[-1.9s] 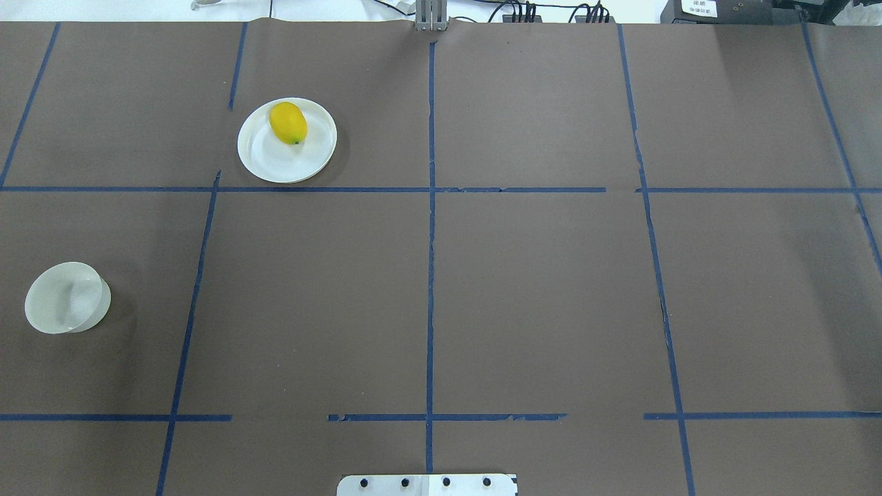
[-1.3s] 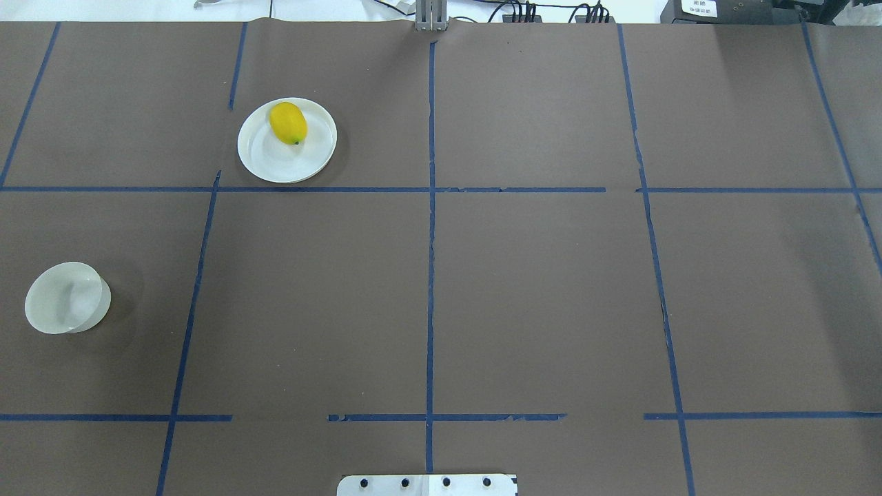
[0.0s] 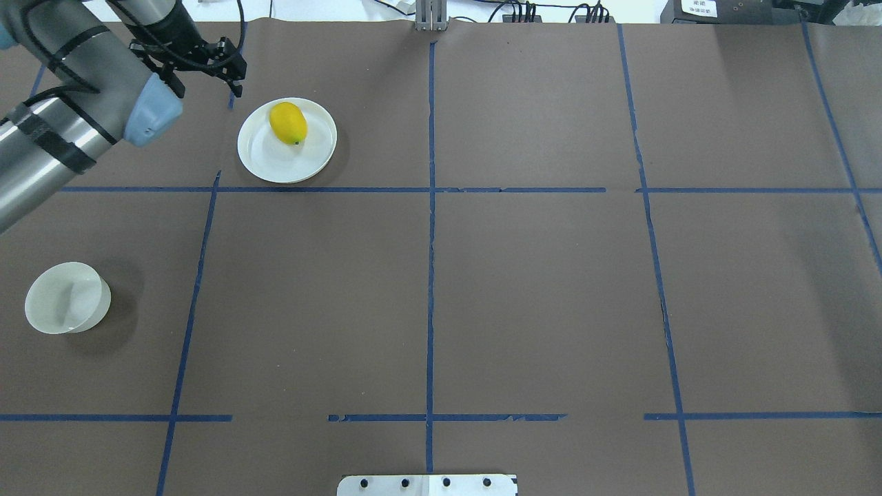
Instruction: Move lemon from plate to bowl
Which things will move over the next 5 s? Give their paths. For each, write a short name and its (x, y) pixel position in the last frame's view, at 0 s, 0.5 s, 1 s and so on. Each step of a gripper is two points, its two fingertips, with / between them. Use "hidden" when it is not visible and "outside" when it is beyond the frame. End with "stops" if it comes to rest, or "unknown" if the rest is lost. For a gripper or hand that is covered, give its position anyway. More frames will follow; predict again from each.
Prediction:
yellow lemon: (288, 123) (288, 123) (288, 123) (288, 123) (286, 124) (282, 124) (265, 116) (220, 124) (119, 177) (49, 231) (44, 268)
robot's left gripper: (185, 94)/(238, 95) (251, 101)/(299, 98) (262, 116)/(309, 114) (264, 128)/(310, 125) (265, 135)/(310, 132) (263, 136)/(306, 133) (266, 126)/(298, 122) (212, 128)/(247, 125) (113, 182)/(151, 180) (22, 241)/(63, 240) (41, 279)/(80, 277)

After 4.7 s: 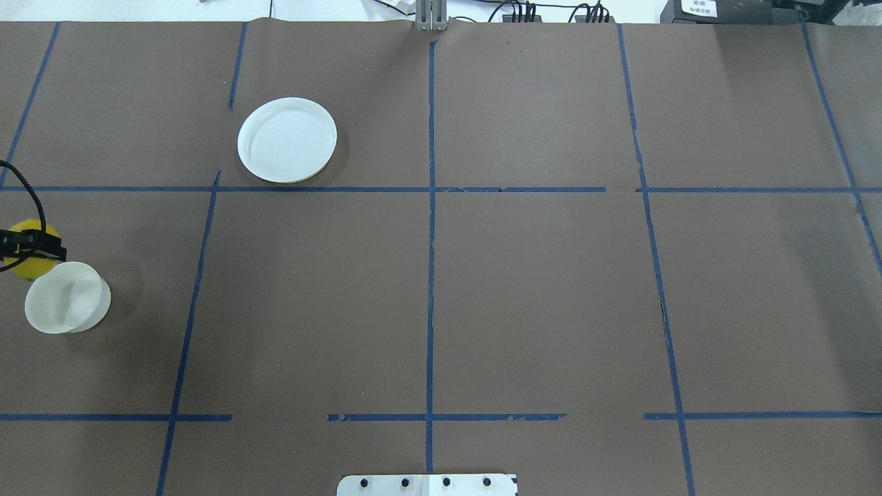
yellow lemon: (30, 249) (52, 280) (51, 291) (70, 296) stops
robot's left gripper: (22, 255)/(62, 254) (43, 286)/(82, 284) (36, 297)/(76, 296) (23, 298)/(78, 299) (26, 290)/(80, 295) outside/(32, 256) outside outside outside outside outside

